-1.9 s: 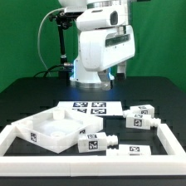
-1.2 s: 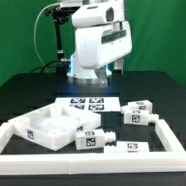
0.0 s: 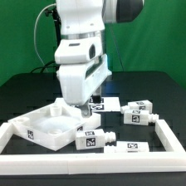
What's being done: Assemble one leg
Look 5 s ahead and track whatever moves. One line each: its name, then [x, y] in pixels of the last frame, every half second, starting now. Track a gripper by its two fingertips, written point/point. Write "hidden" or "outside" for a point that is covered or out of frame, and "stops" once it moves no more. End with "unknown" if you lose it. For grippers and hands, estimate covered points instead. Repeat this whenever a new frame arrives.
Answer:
white table leg with tags: [94, 139] [94, 139] [94, 134] [94, 126] [93, 112] [92, 100] [91, 94] [92, 99] [93, 104] [94, 107] [94, 107]
gripper: [89, 113]/[97, 102] [86, 143]/[95, 129] [89, 144]/[96, 133] [92, 121]/[95, 116] [91, 108]/[93, 105] [87, 98]/[89, 94] [88, 95]/[91, 92] [89, 101]/[93, 98] [90, 110]/[95, 106] [88, 105]/[97, 96] [90, 105]/[98, 95]

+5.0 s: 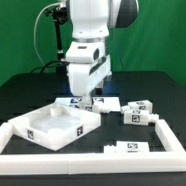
white table leg with tags: [128, 149] [128, 149] [128, 149] [128, 149] [128, 149] [128, 149] [129, 148] [133, 147] [135, 147] [137, 147] [134, 140]
gripper: [90, 105]/[98, 95] [102, 108]/[108, 98] [112, 112]/[116, 102] [114, 128]/[118, 116] [115, 131]/[118, 119] [114, 147]/[118, 133] [114, 149]/[118, 136] [119, 147]/[123, 134] [123, 141]/[128, 129] [121, 147]/[128, 134] [122, 153]/[128, 140]

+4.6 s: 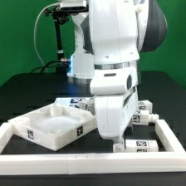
white table leg with tags: [137, 147] [133, 139] [129, 130] [121, 120] [99, 108] [88, 102] [83, 102] [66, 99] [43, 95] [38, 96] [31, 99]
gripper: [122, 149]/[128, 136] [122, 153]/[128, 140] [124, 148]/[126, 144] [107, 118]/[111, 115] [101, 117]/[105, 114] [74, 102]/[80, 99] [64, 99]/[70, 97] [54, 98]/[61, 96] [37, 94]/[45, 93] [30, 94]/[37, 93] [21, 93]/[29, 93]

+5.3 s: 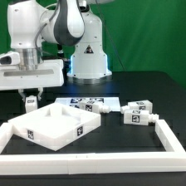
white square tabletop: [56, 126] [56, 126] [56, 126] [56, 126] [56, 126] [56, 126] [56, 126] [56, 126] [60, 127] [66, 128] [72, 130]
gripper: [26, 101]/[33, 101] [26, 103]/[36, 102] [24, 98]/[46, 96] [28, 96]/[51, 93] [39, 97]/[62, 93] [43, 102]/[65, 97] [58, 109]/[79, 105] [62, 116]/[82, 110] [68, 114]/[76, 112] [80, 114]/[81, 113] [88, 114]/[89, 114]

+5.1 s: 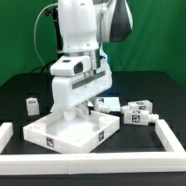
white square tabletop: [73, 130] [94, 134] [97, 133] [119, 136] [127, 138] [130, 139] [130, 141] stops
gripper: [88, 115]/[89, 114] [102, 120]/[103, 119] [101, 120]/[102, 119] [114, 122]/[114, 121] [116, 123]/[116, 122] [119, 123]/[119, 123] [119, 126]/[118, 120] [119, 124]/[119, 116] [139, 107]/[143, 101] [145, 107]/[149, 101] [145, 111]/[150, 104]

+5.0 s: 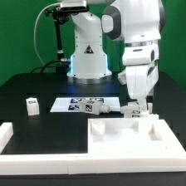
white table leg with tags: [140, 117] [140, 117] [141, 116] [138, 115] [134, 114] [134, 112] [137, 111] [134, 111] stops
white table leg with tags: [138, 108] [137, 107] [137, 108] [136, 108] [136, 108] [135, 107] [135, 105] [134, 105] stops
gripper: [145, 111]/[150, 104] [137, 120]/[142, 112] [138, 119]/[142, 113] [135, 117]/[136, 114] [132, 116]/[130, 113] [138, 114]/[135, 111] [140, 112]/[135, 110] [137, 112]/[130, 110] [139, 112]/[132, 111] [140, 111]/[132, 110] [140, 111]/[132, 111]

